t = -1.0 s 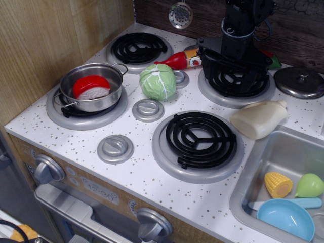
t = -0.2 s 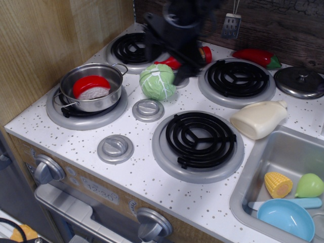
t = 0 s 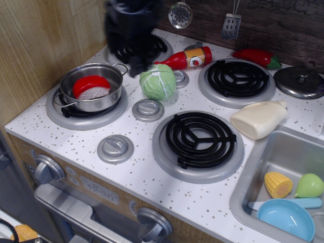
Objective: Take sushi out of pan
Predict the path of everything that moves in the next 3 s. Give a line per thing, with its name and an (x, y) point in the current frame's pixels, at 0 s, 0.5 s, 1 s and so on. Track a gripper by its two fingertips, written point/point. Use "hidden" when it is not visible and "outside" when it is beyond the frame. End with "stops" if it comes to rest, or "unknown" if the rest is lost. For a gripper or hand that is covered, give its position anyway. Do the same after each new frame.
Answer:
red and white toy sushi: (92, 88) (92, 88) (92, 88) (92, 78) (94, 62) (144, 69) (191, 119)
black robot gripper: (113, 52)/(134, 76) (102, 64)/(117, 86) (91, 76)/(99, 96) (91, 71)/(99, 90) (94, 55)/(102, 71) (143, 65)/(155, 79) (187, 115)/(201, 128)

